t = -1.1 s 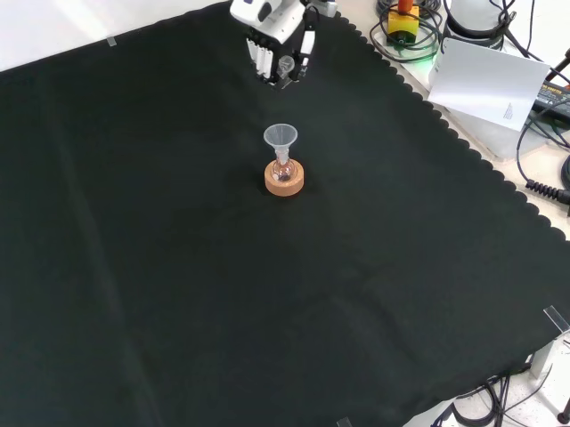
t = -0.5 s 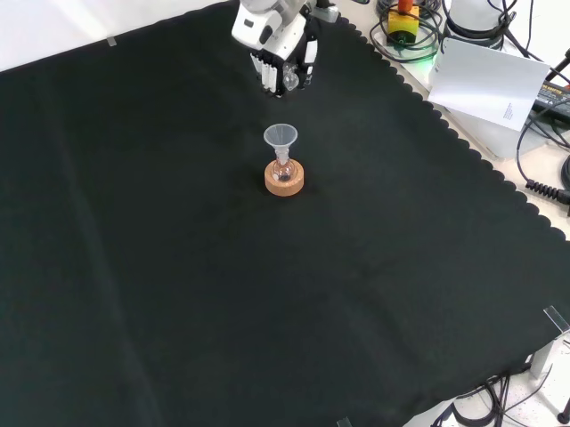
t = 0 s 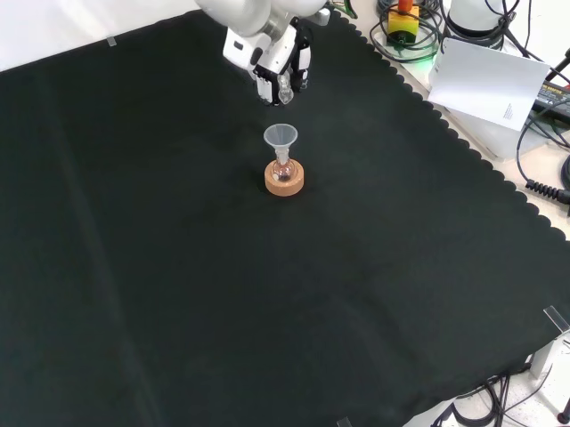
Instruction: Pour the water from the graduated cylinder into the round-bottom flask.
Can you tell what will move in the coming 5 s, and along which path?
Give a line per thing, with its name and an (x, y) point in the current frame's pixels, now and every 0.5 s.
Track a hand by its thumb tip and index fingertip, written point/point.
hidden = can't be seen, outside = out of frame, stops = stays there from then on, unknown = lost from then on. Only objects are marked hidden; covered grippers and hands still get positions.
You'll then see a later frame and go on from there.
clear graduated cylinder: (284, 86) (289, 90) (290, 93) stops

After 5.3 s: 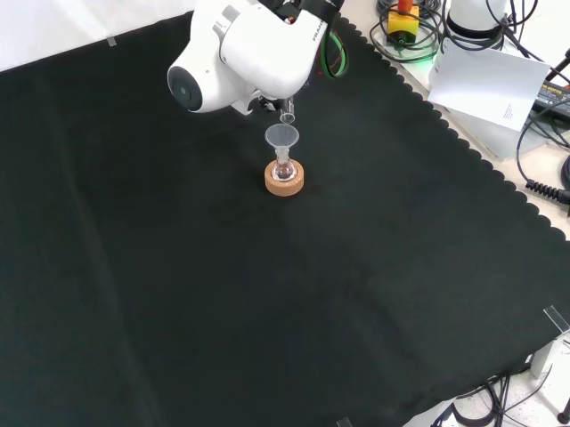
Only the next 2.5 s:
clear graduated cylinder: (287, 95) (287, 95) (288, 94) (287, 92) (281, 85) (276, 68)
white five-fingered robot hand: (297, 86)/(278, 106) (298, 86)/(279, 106) (299, 86)/(279, 105) (298, 83)/(279, 103) (293, 78)/(273, 96) (289, 71)/(268, 84)

